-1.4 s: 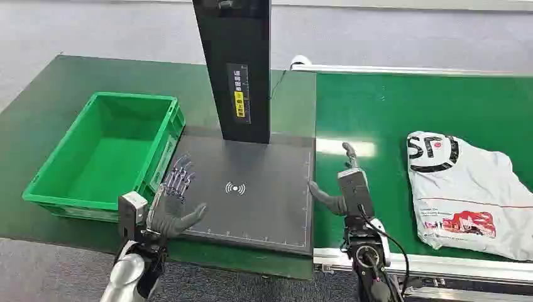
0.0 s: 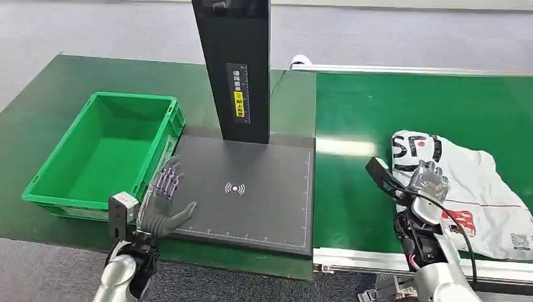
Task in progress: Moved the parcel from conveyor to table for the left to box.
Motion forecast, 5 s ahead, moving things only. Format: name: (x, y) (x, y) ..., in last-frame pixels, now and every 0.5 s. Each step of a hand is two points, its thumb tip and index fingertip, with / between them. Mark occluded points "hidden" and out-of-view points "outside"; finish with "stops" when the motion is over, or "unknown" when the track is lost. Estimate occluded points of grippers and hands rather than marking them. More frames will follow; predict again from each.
white parcel with black SF logo: (460, 195) (454, 195) (447, 195) (441, 194) (417, 169) (392, 143) (369, 125) (301, 137) (272, 171) (246, 177) (242, 179)
left robot hand: (195, 203)/(182, 174) (194, 202)/(182, 174) (193, 202)/(182, 174) (192, 202)/(182, 174) (185, 205)/(173, 177) (177, 208)/(165, 180) (177, 201)/(164, 172) (180, 195)/(167, 166) (178, 194)/(165, 164) (174, 183)/(158, 155) (166, 181)/(145, 154)
right robot hand: (396, 184)/(421, 162) (394, 194)/(414, 174) (391, 205)/(407, 186) (388, 215)/(400, 198) (380, 193)/(391, 174) (371, 170)/(382, 151) (352, 172)/(369, 145) (302, 199)/(310, 166) (270, 226)/(260, 201) (248, 229)/(236, 206) (252, 229)/(242, 186)

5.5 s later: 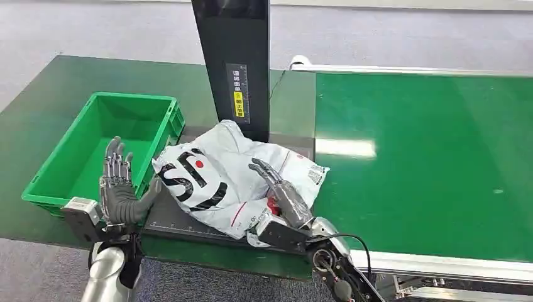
white parcel with black SF logo: (237, 182) (239, 187) (242, 197) (245, 206) (262, 205) (267, 211) (268, 215) stops
left robot hand: (157, 179)/(130, 153) (135, 179)/(101, 154) (166, 187)/(135, 154) (197, 194)/(169, 154) (220, 203)/(197, 159) (207, 189)/(178, 152) (178, 172)/(141, 144) (205, 198)/(192, 152) (219, 205)/(225, 160) (229, 219)/(222, 165) (244, 217)/(256, 179)
right robot hand: (256, 229)/(249, 165) (256, 234)/(261, 166) (258, 242)/(262, 178) (261, 250)/(263, 190) (272, 235)/(280, 184) (289, 228)/(300, 178) (303, 224)/(314, 175) (310, 216)/(326, 170) (322, 207)/(332, 170) (307, 214)/(316, 172) (311, 208)/(320, 168)

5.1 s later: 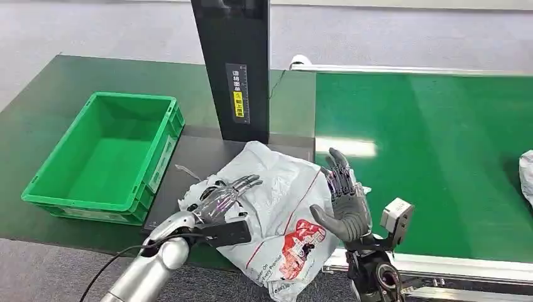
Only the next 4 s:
white parcel with black SF logo: (270, 216) (274, 216) (274, 219) (230, 174) (187, 129) (147, 116) (131, 130) (123, 136) (122, 136)
white parcel with red print: (527, 178) (525, 184) (522, 189) (520, 191) (517, 194) (514, 197) (512, 199) (509, 200) (505, 201)
left robot hand: (246, 216)/(261, 181) (250, 218)/(269, 189) (257, 217)/(261, 200) (216, 178)/(216, 161) (175, 139)/(171, 122) (140, 124)/(131, 107) (132, 136)/(118, 114) (134, 138)/(104, 110) (143, 136)/(89, 98)
right robot hand: (312, 207)/(321, 168) (307, 209)/(318, 174) (311, 209)/(323, 176) (318, 213)/(330, 178) (326, 216)/(338, 180) (329, 217)/(341, 182) (330, 219)/(341, 184) (331, 217)/(341, 182) (331, 213)/(341, 177)

